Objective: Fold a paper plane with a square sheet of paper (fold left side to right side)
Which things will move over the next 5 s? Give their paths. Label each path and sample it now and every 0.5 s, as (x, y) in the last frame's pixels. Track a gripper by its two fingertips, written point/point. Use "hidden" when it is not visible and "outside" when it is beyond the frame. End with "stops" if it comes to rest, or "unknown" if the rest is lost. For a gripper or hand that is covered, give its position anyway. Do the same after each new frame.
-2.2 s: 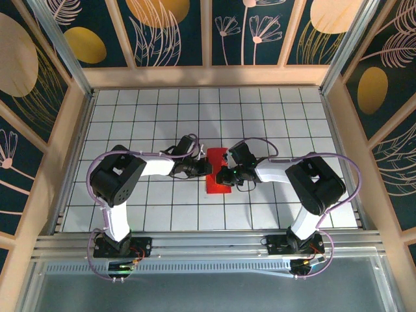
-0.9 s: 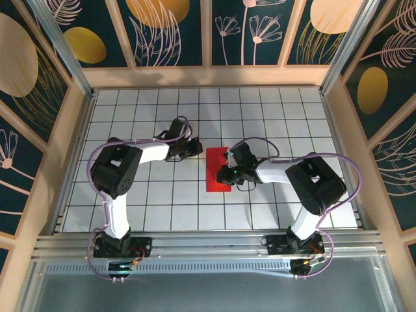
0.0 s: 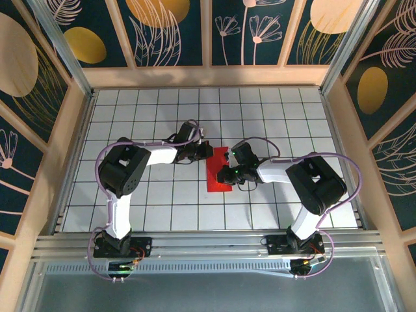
robot's left gripper: (212, 153)/(212, 153) (210, 153)/(210, 153) (205, 143)/(205, 143) (205, 150)/(205, 150) (208, 168)/(208, 168) stops
robot's right gripper: (218, 181)/(219, 181) (219, 180)/(219, 180) (219, 180)/(219, 180) (218, 180)/(218, 180) (218, 180)/(218, 180) (218, 177)/(222, 178) (231, 181)/(238, 184) (229, 185)/(234, 187) (228, 184)/(233, 187) (228, 185)/(233, 188) (225, 181)/(229, 184)

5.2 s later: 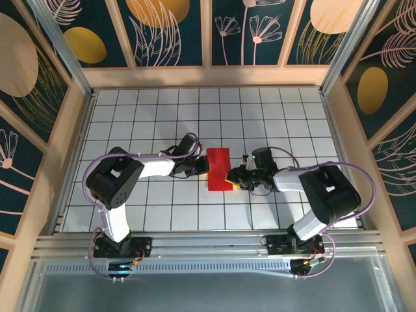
robot's left gripper: (207, 169)/(208, 169) (207, 169)/(208, 169) (204, 169)/(205, 169) (213, 173)/(221, 176) (223, 180)/(236, 191) (226, 182)/(229, 184) (228, 182)/(228, 182) (228, 177)/(229, 177) (230, 178)/(230, 178) (230, 179)/(230, 179) (224, 177)/(224, 177)
robot's right gripper: (226, 179)/(230, 182) (226, 169)/(229, 172) (228, 171)/(229, 171) (229, 169)/(229, 169) (229, 169)/(229, 169) (229, 169)/(229, 169) (233, 154)/(236, 157) (248, 164)/(248, 165) (234, 188)/(234, 188) stops

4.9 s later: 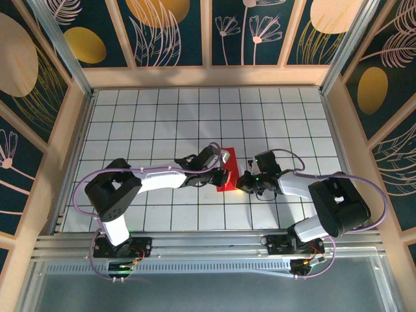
robot's left gripper: (226, 177)/(226, 177) (220, 177)/(220, 177) (216, 176)/(216, 177) stops
robot's right gripper: (236, 187)/(236, 187) (236, 187)/(236, 187) (236, 187)/(236, 187) (236, 187)/(236, 187) (236, 187)/(236, 187) (236, 187)/(236, 187) (236, 187)/(236, 187) (230, 176)/(230, 176) (225, 173)/(225, 173) (226, 176)/(227, 176) (227, 177)/(228, 177)

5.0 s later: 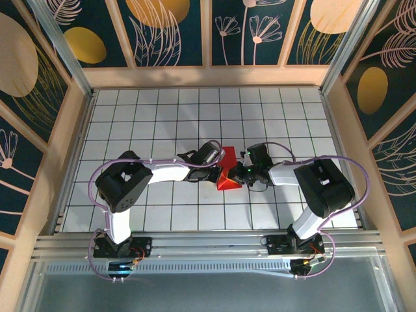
robot's left gripper: (217, 173)/(217, 174) (212, 159)/(218, 160) (219, 179)/(220, 179) (223, 188)/(223, 188) (222, 188)/(222, 188) (224, 184)/(225, 184) (222, 186)/(222, 186) stops

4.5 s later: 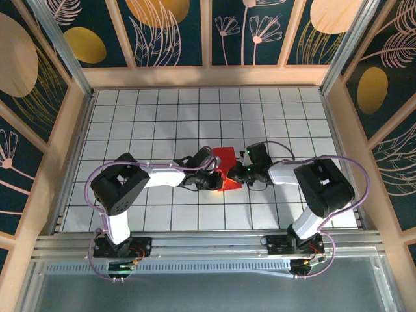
robot's left gripper: (221, 186)/(221, 186) (220, 186)/(221, 186) (220, 186)/(221, 186) (220, 185)/(221, 185) (220, 185)/(221, 185) (220, 185)/(220, 185) (221, 185)/(221, 185) (230, 177)/(230, 177) (229, 180)/(229, 180) (226, 183)/(226, 183) (223, 187)/(223, 187)
robot's right gripper: (227, 177)/(227, 177) (226, 174)/(226, 174) (226, 177)/(226, 177) (231, 172)/(232, 172) (241, 165)/(241, 165) (240, 162)/(240, 162) (231, 172)/(231, 172) stops

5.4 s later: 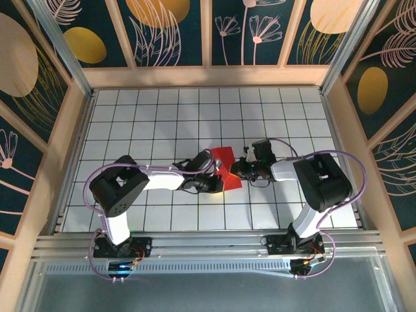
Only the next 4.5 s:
red paper sheet: (226, 169) (226, 169) (226, 169) (226, 169) (222, 169) (218, 168) (217, 167) (218, 161) (224, 146) (230, 131)
robot's left gripper: (221, 189)/(222, 189) (217, 193)/(218, 193) (207, 176)/(211, 176) (212, 170)/(220, 169) (217, 167)/(218, 167) (210, 164)/(210, 164) (209, 164)/(209, 164) (208, 163)/(208, 163) (191, 156)/(205, 154) (185, 143)/(197, 139)
robot's right gripper: (230, 172)/(230, 172) (230, 172)/(230, 172) (229, 160)/(233, 162) (239, 156)/(251, 163) (240, 160)/(249, 166) (227, 168)/(234, 172) (219, 166)/(223, 168) (219, 165)/(220, 166) (221, 158)/(221, 158) (236, 132)/(236, 132)

